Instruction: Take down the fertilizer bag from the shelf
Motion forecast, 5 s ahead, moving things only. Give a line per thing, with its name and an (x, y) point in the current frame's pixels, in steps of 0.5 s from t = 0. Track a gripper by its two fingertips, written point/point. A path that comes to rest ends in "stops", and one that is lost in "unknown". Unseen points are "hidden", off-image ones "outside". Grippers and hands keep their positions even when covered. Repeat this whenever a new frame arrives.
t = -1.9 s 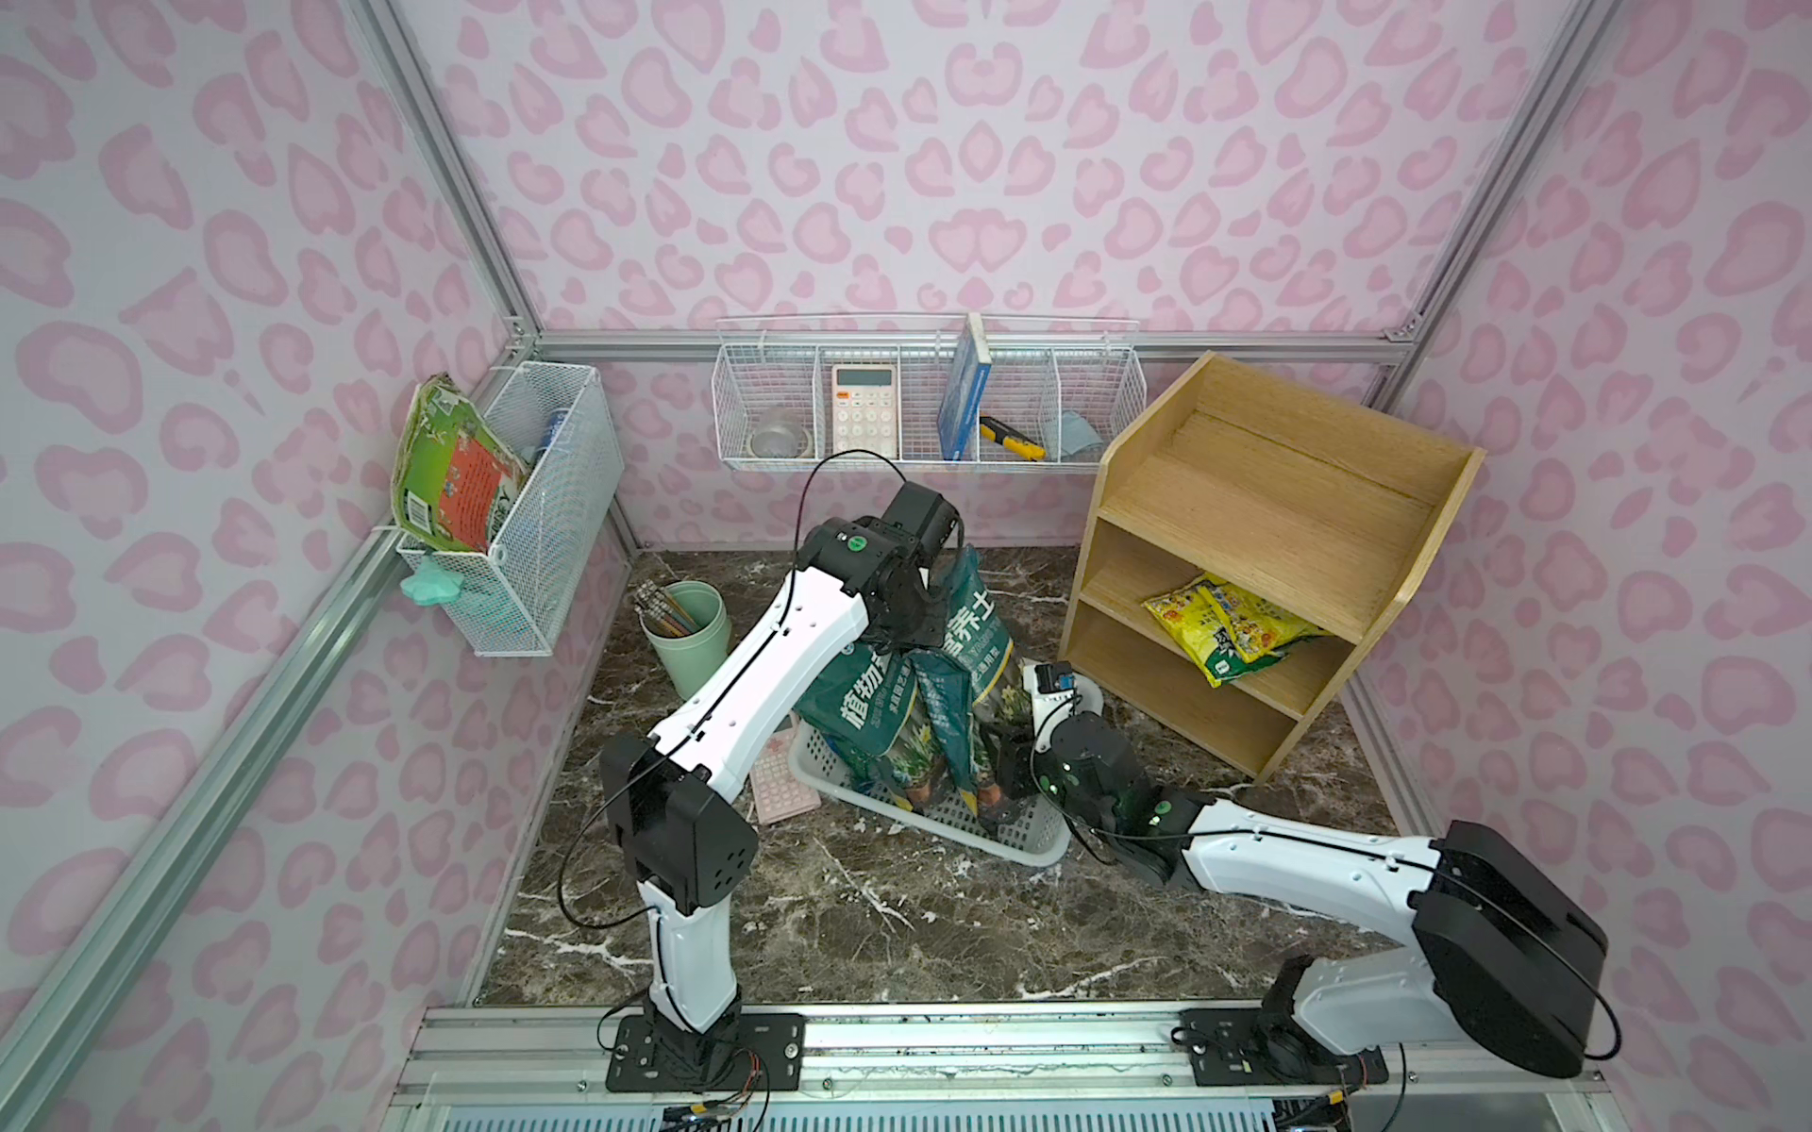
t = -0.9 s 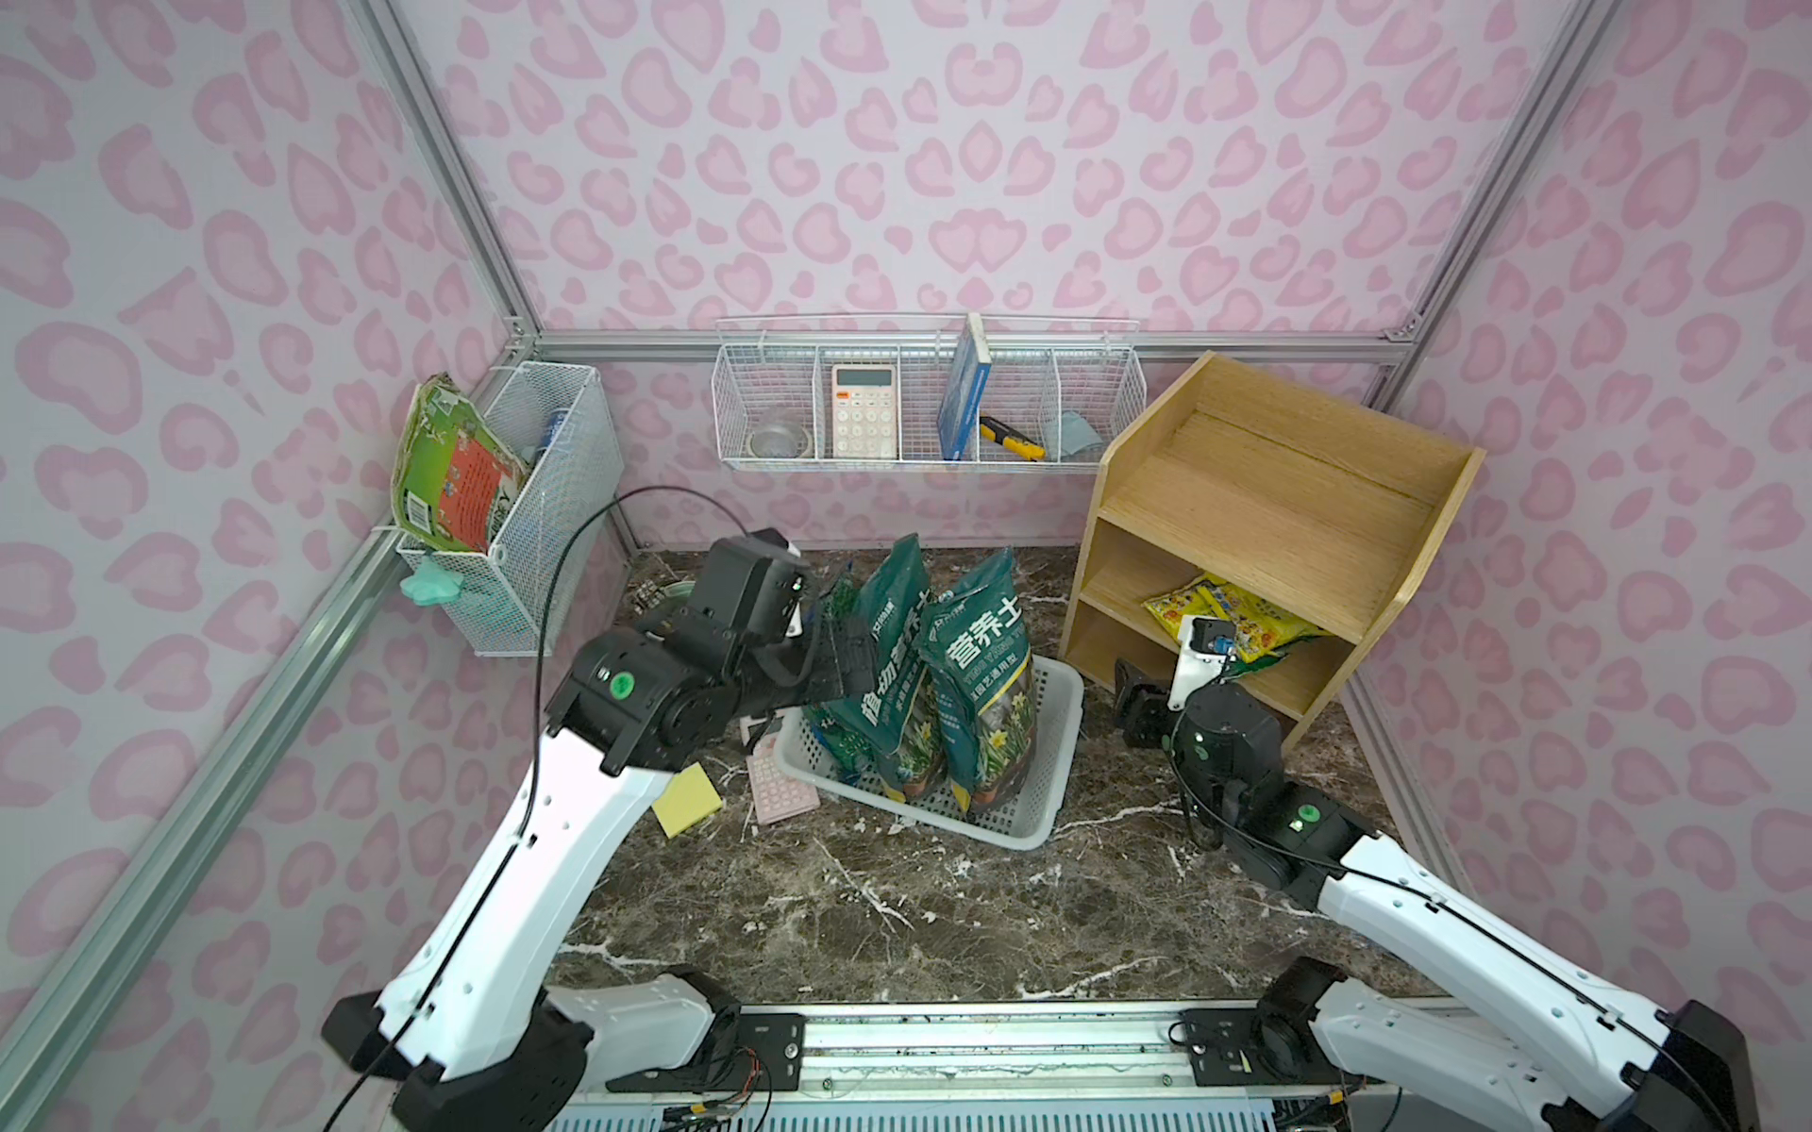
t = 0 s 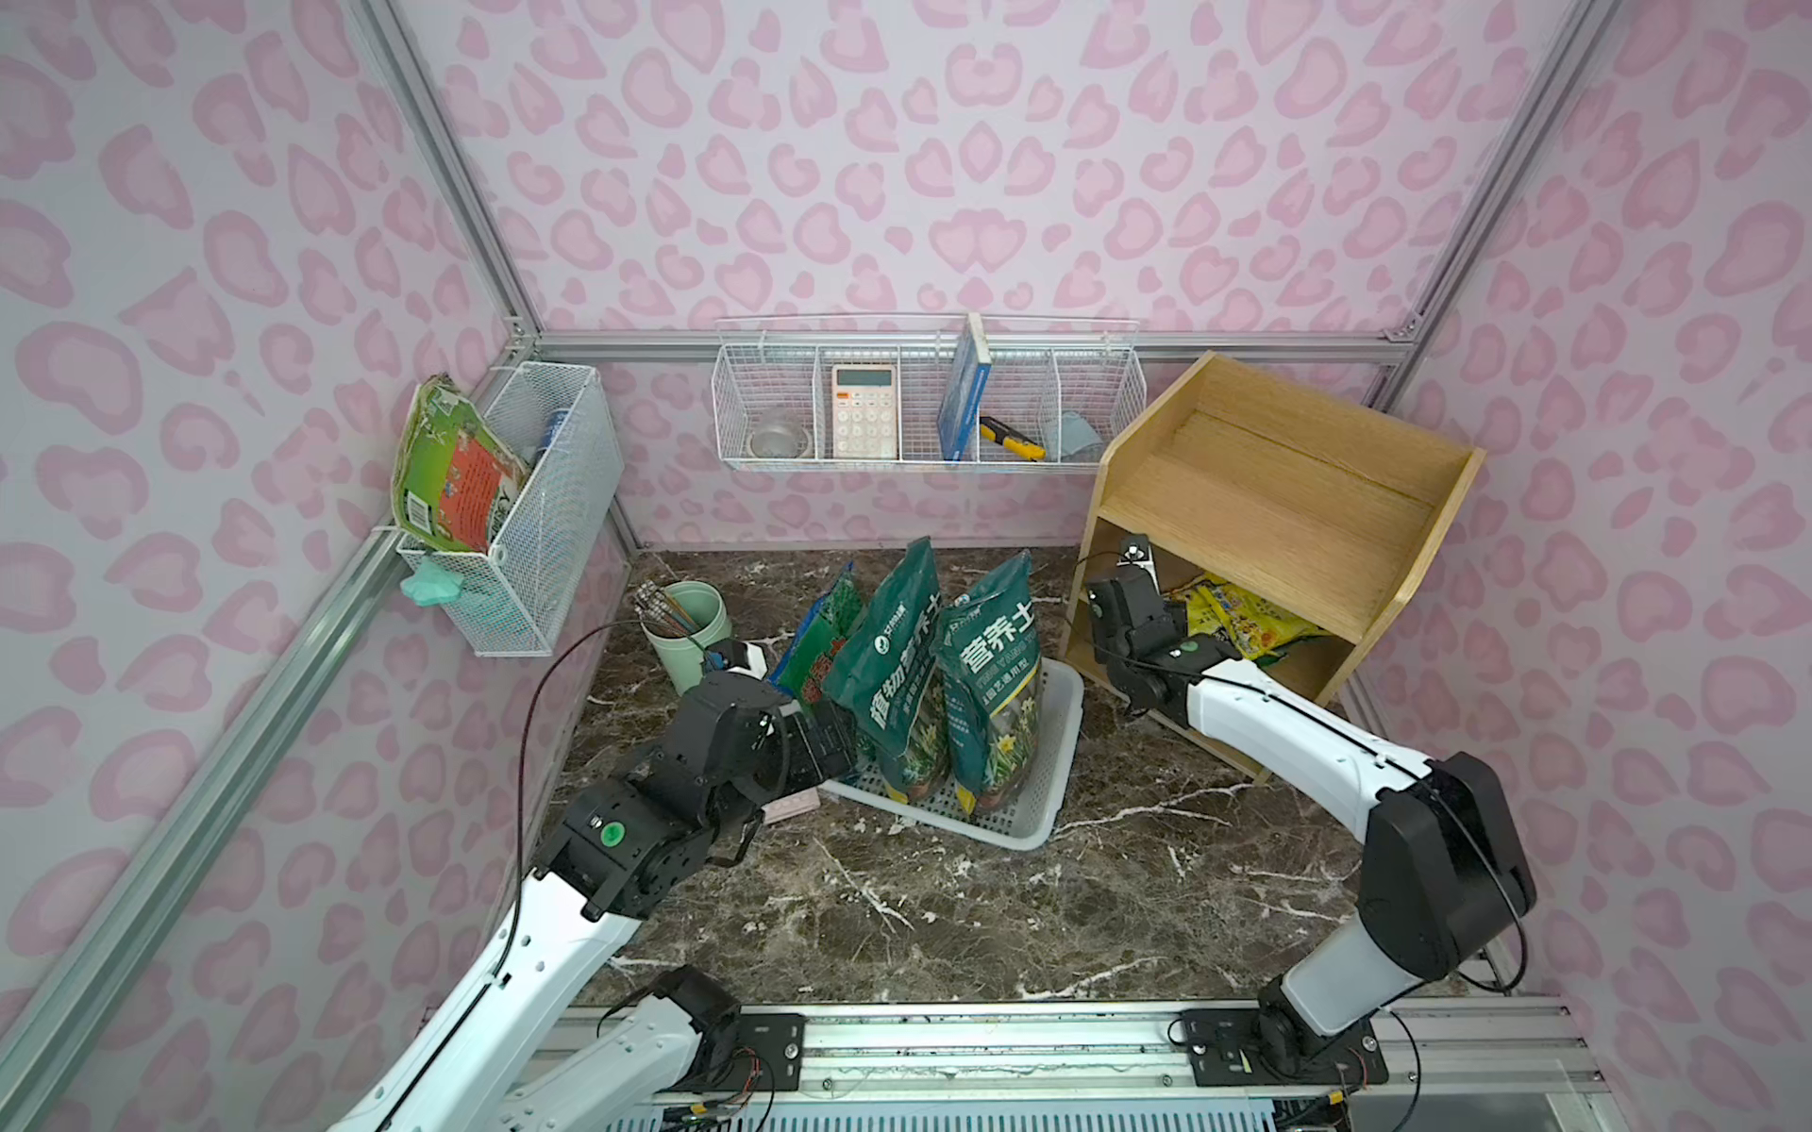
yellow-green fertilizer bag: (1203, 625) (1203, 620) (1203, 617) (1203, 617) (1203, 617) (1199, 619) (1175, 645) (1099, 746) hidden hidden (859, 730)
left gripper: (841, 716)/(855, 756) (841, 716)/(855, 756) (841, 716)/(855, 756) (837, 714)/(852, 756) (835, 713)/(849, 756) (833, 713)/(847, 756) (823, 713)/(840, 756) (796, 715)/(813, 758) (764, 721)/(783, 765) (739, 729)/(760, 774) (732, 736)/(754, 781)
right gripper: (1167, 608)/(1189, 628) (1163, 605)/(1188, 628) (1167, 603)/(1192, 628) (1187, 628)/(1218, 646) (1193, 637)/(1217, 650) (1192, 639)/(1207, 648) (1169, 658)/(1184, 666) (1098, 730)/(1110, 741) (967, 754)/(978, 765) (865, 742)/(876, 753) (842, 715)/(853, 726)

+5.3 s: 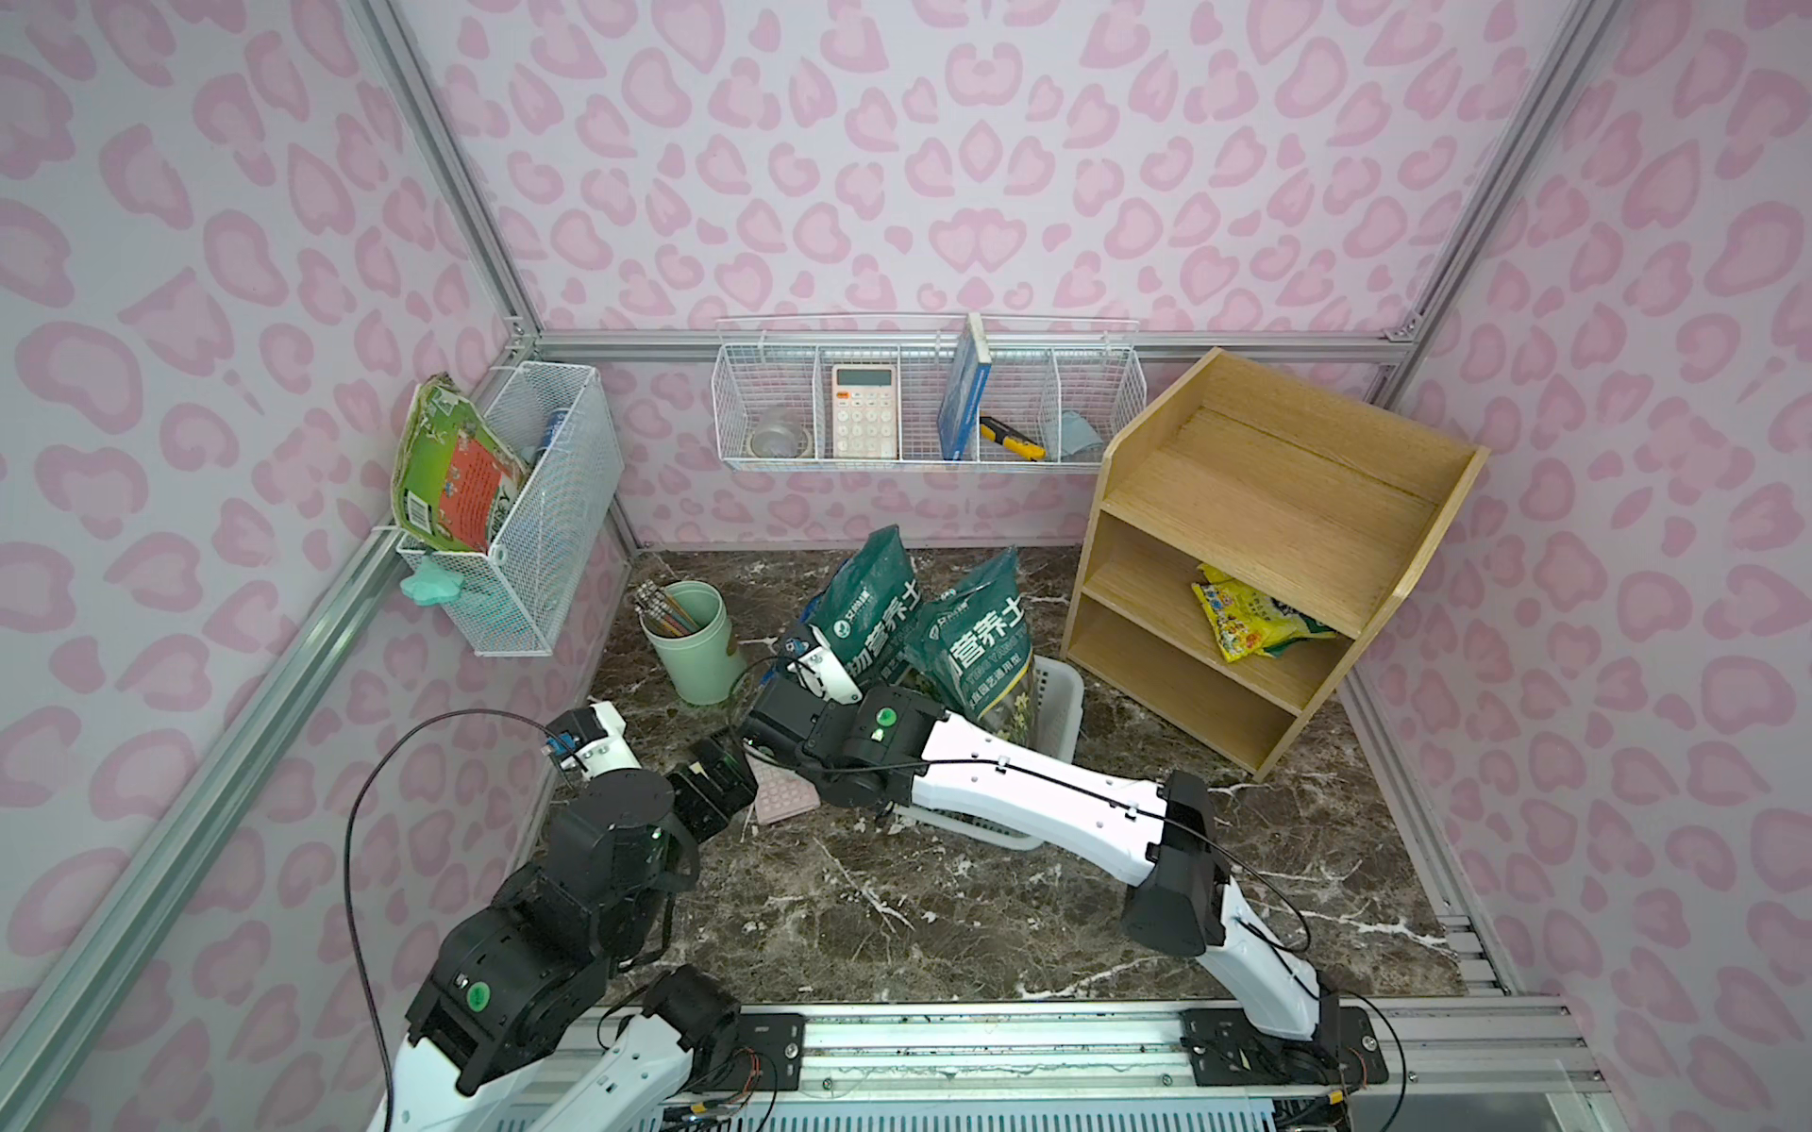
yellow-green fertilizer bag: (861, 724) (875, 727) (889, 732) (892, 710) (872, 727) (855, 736) hidden hidden hidden (847, 758) (847, 758)
left gripper: (733, 736)/(756, 781) (716, 741)/(742, 788) (708, 698)/(733, 751) (722, 648)/(745, 702) (728, 716)/(736, 756) (796, 756)/(807, 790) (801, 753)/(810, 787) (789, 748)/(798, 782) (748, 746)/(760, 779) (733, 751)/(749, 783) (733, 750)/(750, 781)
right gripper: (844, 713)/(855, 724) (853, 726)/(864, 737) (878, 726)/(889, 737) (880, 705)/(892, 716) (866, 713)/(878, 724) (858, 713)/(869, 724) (858, 716)/(869, 727) (849, 718)/(866, 730) (857, 713)/(889, 728) (898, 705)/(938, 721) (1074, 684)/(1124, 685)

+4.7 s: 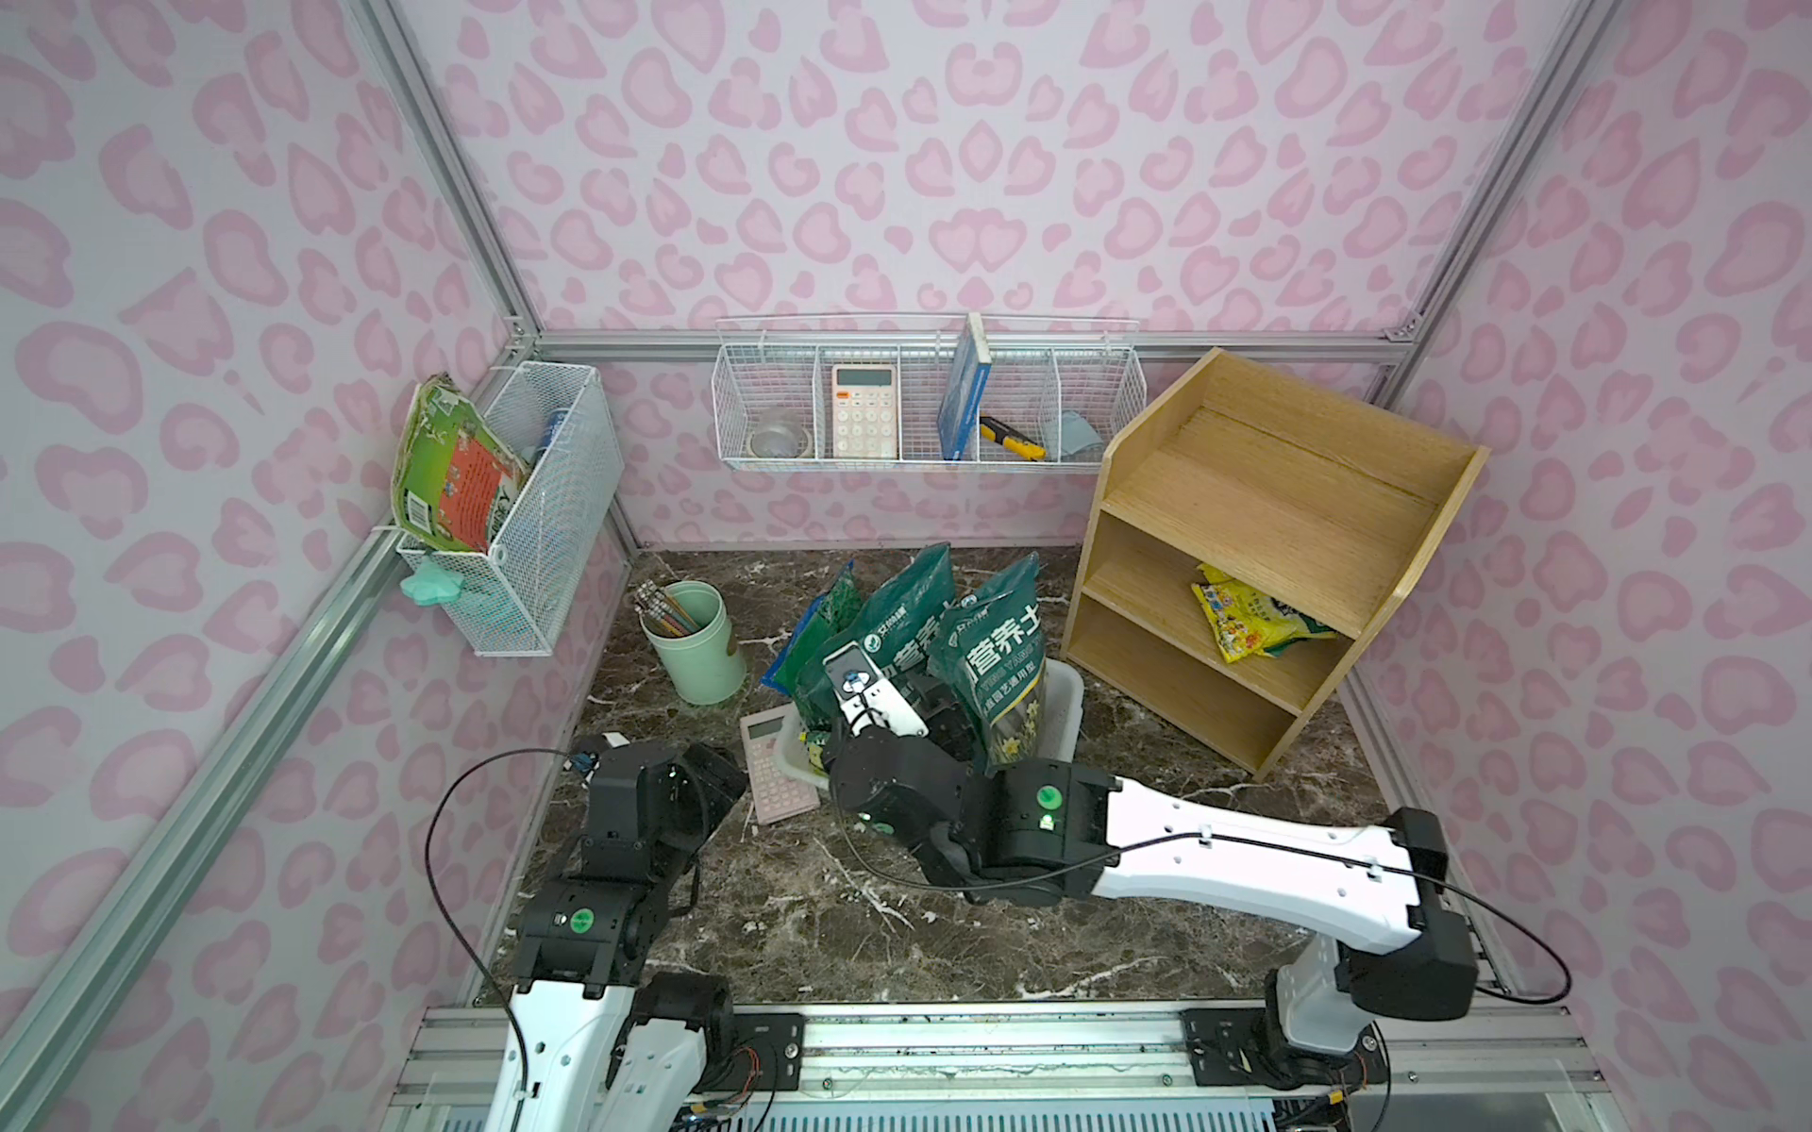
yellow-green fertilizer bag: (1254, 614) (1254, 614) (1254, 614) (1253, 613) (1244, 611) (1223, 611) hidden (1012, 772) (998, 771) (984, 773) (971, 780)
right gripper: (912, 702)/(954, 719) (1142, 668)/(1190, 674) (1195, 630)/(1236, 647) (1199, 603)/(1233, 626) (1208, 599)/(1230, 618) (1164, 632)/(1175, 643) (1072, 715)/(1083, 727) (1017, 770)/(1028, 781) (998, 768)/(1009, 779) (982, 764)/(994, 775) (970, 760)/(982, 771)

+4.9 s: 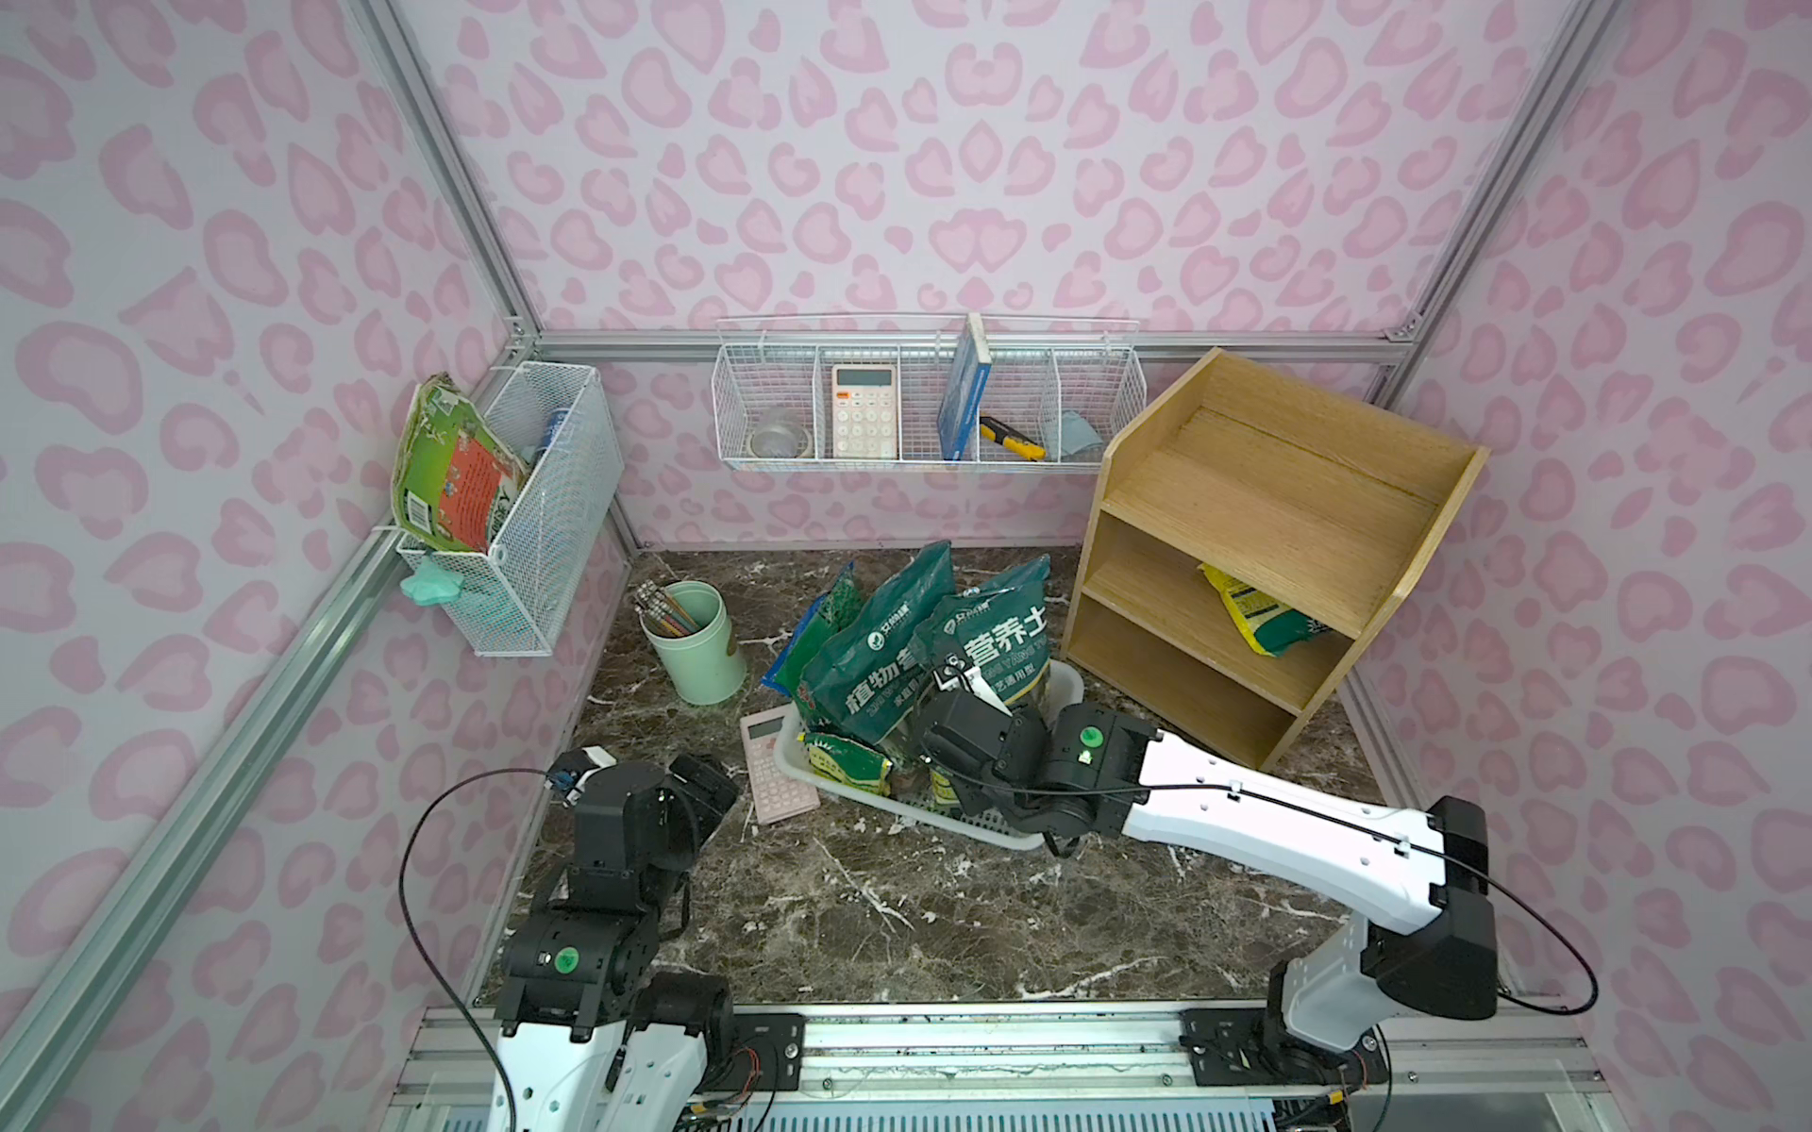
yellow-green fertilizer bag: (971, 778) (971, 790) (988, 753) (967, 772) (937, 764) (943, 784) stops
right gripper: (971, 758)/(982, 770) (965, 770)/(977, 781) (994, 736)/(1005, 747) (968, 754)/(979, 766) (946, 744)/(957, 756) (946, 756)/(980, 764) (1087, 718)/(1130, 727) (1181, 682)/(1226, 693) (1203, 645)/(1241, 662) (1226, 609)/(1257, 632) (1237, 590)/(1266, 615)

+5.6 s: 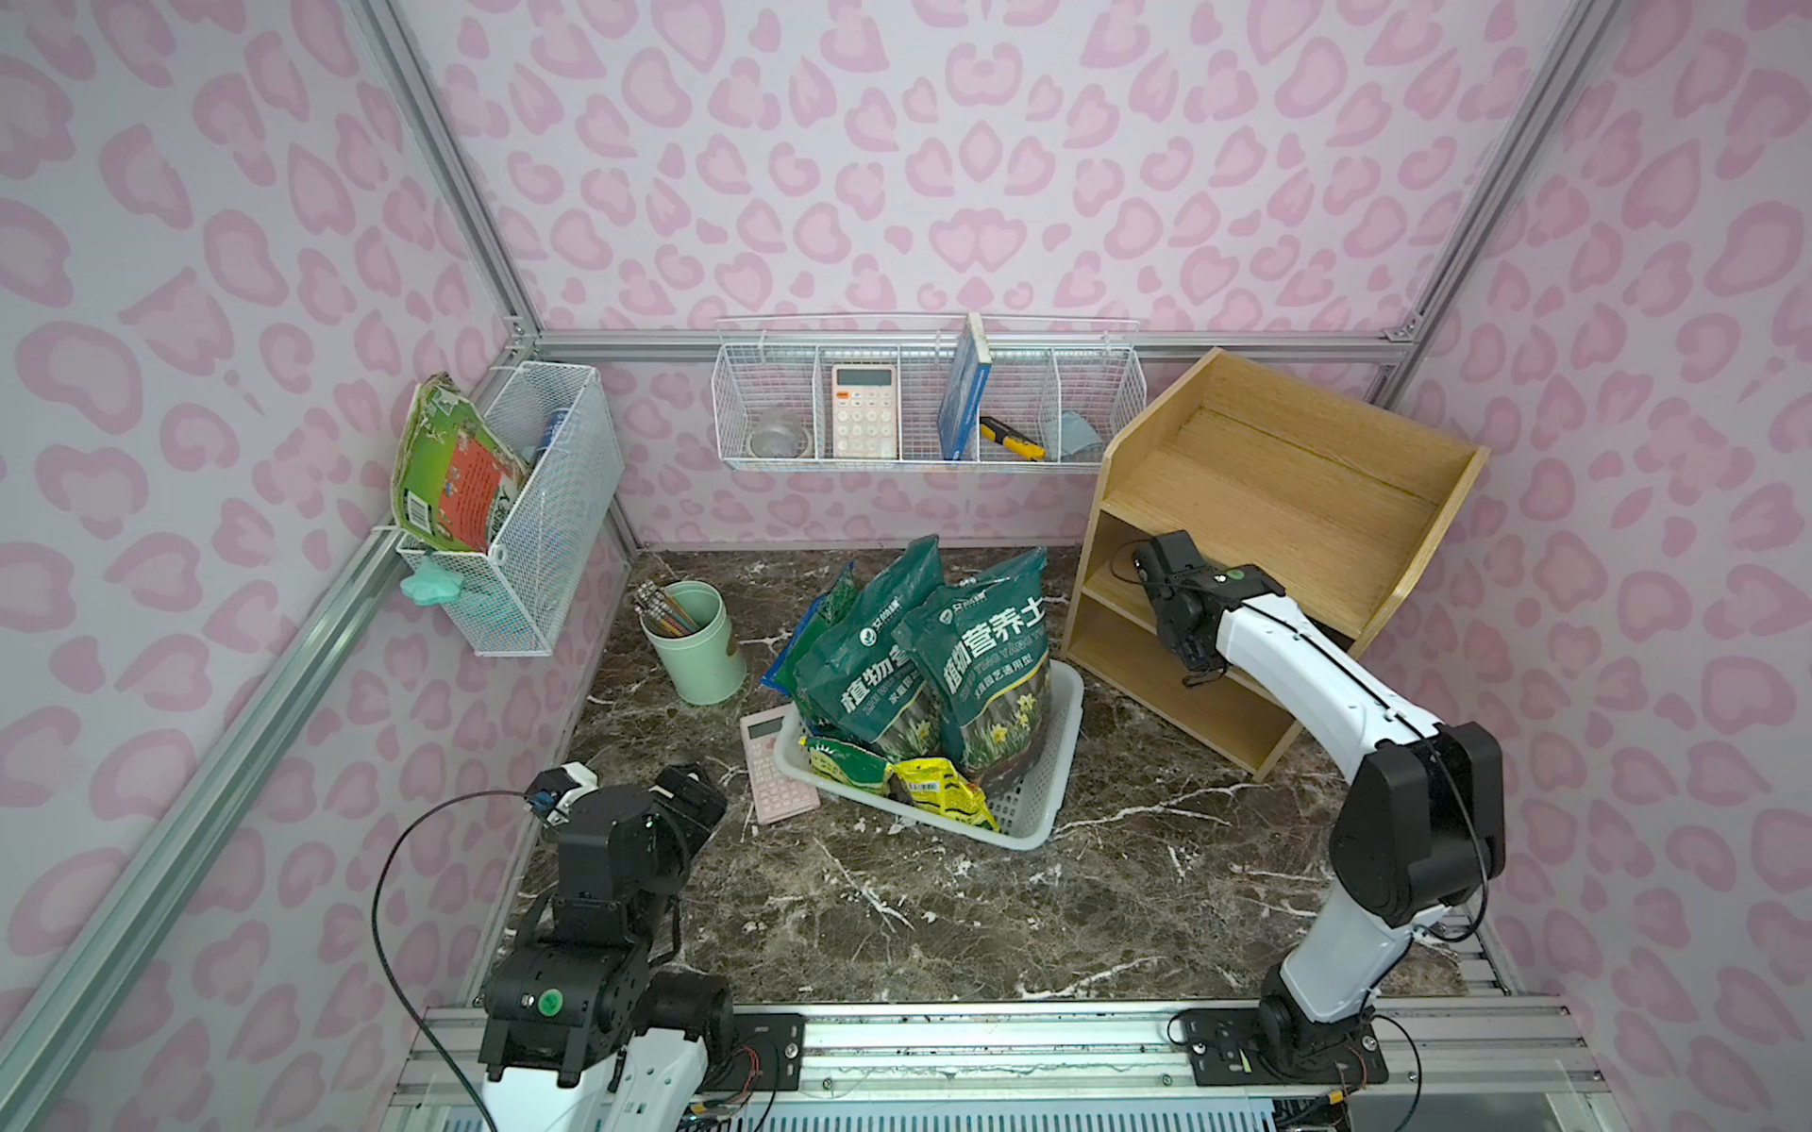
yellow-green fertilizer bag: hidden hidden (1291, 597) (1288, 597) (1287, 597) (1283, 594) (1283, 594) (1283, 594) (1281, 594) (1267, 589) (1214, 596)
right gripper: (1243, 580)/(1271, 606) (1220, 566)/(1251, 589) (1249, 569)/(1277, 594) (1246, 577)/(1274, 603) (1235, 578)/(1267, 603) (1249, 599)/(1285, 620) (1256, 616)/(1298, 633) (1268, 604)/(1305, 623) (1272, 591)/(1301, 612) (1259, 589)/(1276, 603) (1221, 603)/(1235, 615)

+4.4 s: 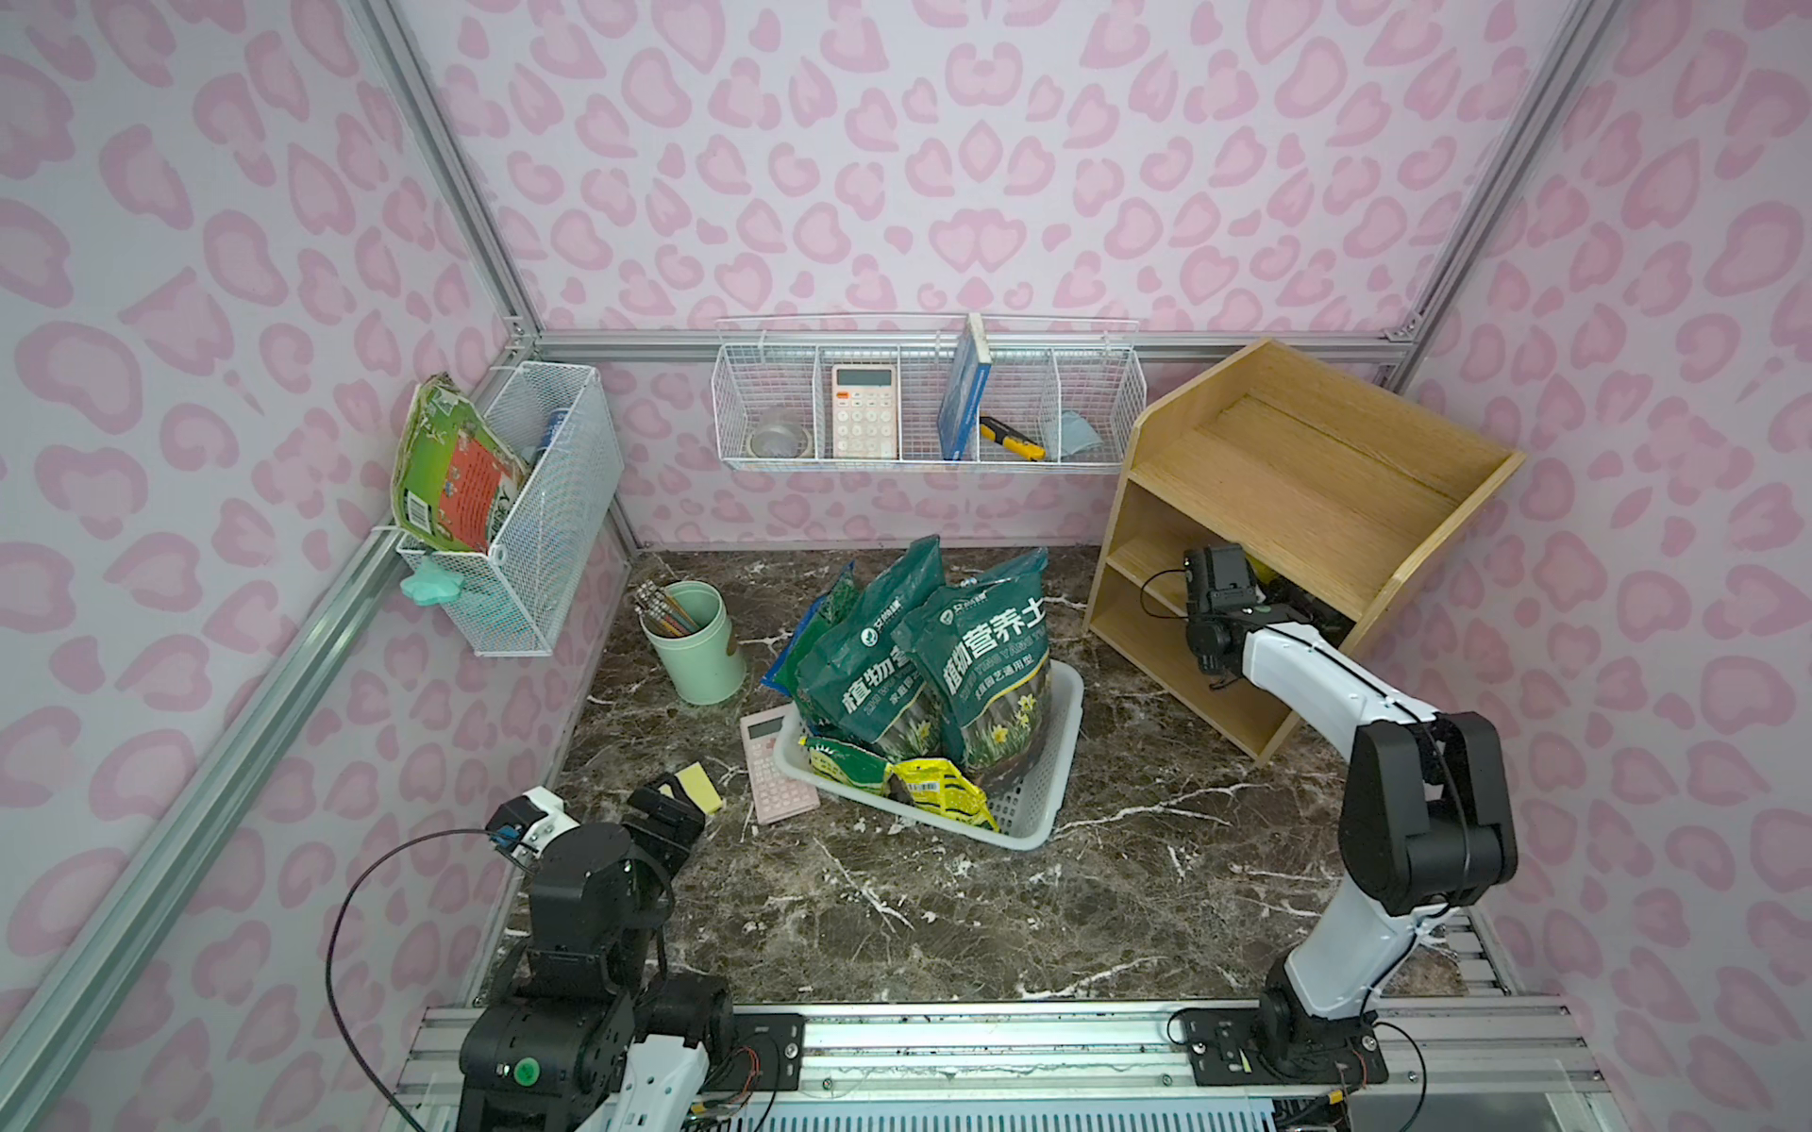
yellow-green fertilizer bag: (1277, 591) (1229, 580) (1156, 657) (1098, 696) (1059, 689) (1043, 716) (1022, 758) stops
left gripper: (668, 775)/(705, 812) (665, 775)/(702, 815) (669, 775)/(704, 813) (674, 775)/(708, 812) (677, 775)/(711, 812) (677, 775)/(711, 812) (679, 773)/(713, 809) (670, 776)/(708, 798) (647, 787)/(695, 792) (678, 727)/(726, 739) (697, 705)/(745, 716)
right gripper: (1266, 589)/(1283, 603) (1235, 591)/(1249, 603) (1166, 650)/(1180, 661) (1109, 681)/(1123, 693) (1068, 686)/(1083, 698) (1045, 723)/(1065, 736) (1033, 758)/(1067, 781) (1116, 751)/(1207, 742) (1217, 731)/(1309, 736) (1224, 721)/(1319, 726) (1215, 719)/(1305, 722)

